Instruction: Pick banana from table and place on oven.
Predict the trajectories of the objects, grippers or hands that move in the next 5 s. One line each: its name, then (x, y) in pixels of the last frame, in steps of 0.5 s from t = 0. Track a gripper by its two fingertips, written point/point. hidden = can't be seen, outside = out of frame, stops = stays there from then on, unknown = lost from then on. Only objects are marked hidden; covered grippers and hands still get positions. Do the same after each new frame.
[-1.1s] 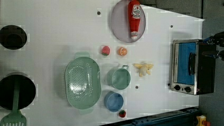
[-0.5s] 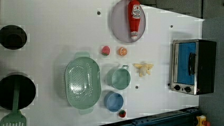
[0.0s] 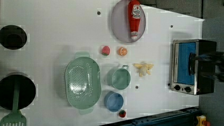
peeled toy banana: (143, 69) (143, 69) (143, 69) (144, 69) (146, 69) (154, 69) (192, 69) (218, 68) (211, 73) (208, 71) (208, 70)
black two-finger gripper: (195, 58)/(200, 74) (155, 65)/(164, 76) (143, 62)/(152, 72) (141, 62)/(149, 70) (144, 63)/(150, 69) (155, 63)/(159, 68) (183, 63)/(189, 69) outside (211, 68)/(216, 73) (211, 66)/(217, 72) (214, 62)/(222, 73)

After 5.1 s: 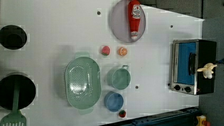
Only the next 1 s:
black two-finger gripper: (215, 62)/(223, 74) (220, 57)/(223, 72) (199, 54)/(209, 69)

